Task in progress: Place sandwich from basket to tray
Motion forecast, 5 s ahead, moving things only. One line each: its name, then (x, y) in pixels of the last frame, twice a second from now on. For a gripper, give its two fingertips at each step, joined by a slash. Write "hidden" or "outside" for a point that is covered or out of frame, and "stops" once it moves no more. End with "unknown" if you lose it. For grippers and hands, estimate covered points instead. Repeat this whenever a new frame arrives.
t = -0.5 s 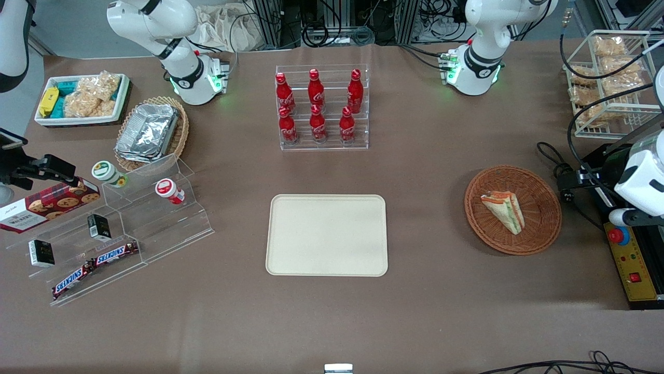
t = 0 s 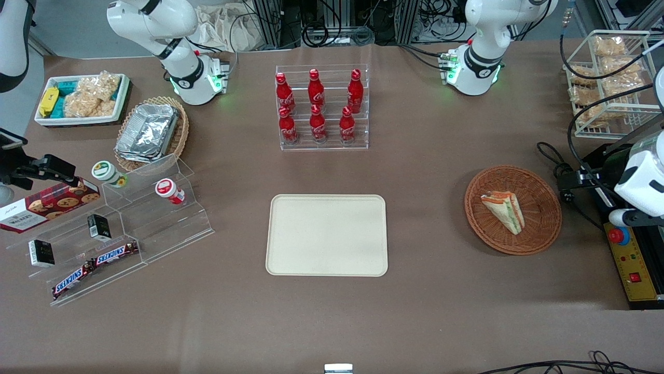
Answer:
wrapped triangular sandwich: (504, 211) (504, 211) (504, 211) (504, 211) (504, 211) (504, 211) (506, 208) (520, 205) (549, 197) (504, 198) hidden
gripper: (559, 191)/(601, 188) (560, 191)/(601, 187) (556, 187)/(597, 183) (530, 199)/(566, 196) (510, 209)/(540, 201) (502, 217)/(527, 205) (504, 215)/(522, 206) (514, 213)/(519, 210) (550, 200)/(555, 198) (507, 202)/(513, 201) (434, 218)/(439, 218)

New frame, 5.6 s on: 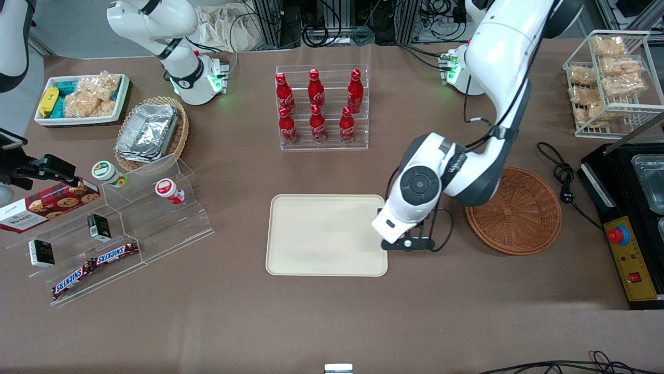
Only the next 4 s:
gripper: (397, 224)/(402, 224) (377, 228)/(382, 228) (375, 228)/(379, 228) (369, 226)/(374, 226) (362, 227)/(382, 226) (375, 221)/(406, 220) (449, 203)/(487, 205) (552, 179)/(597, 180) (562, 179)/(607, 179)

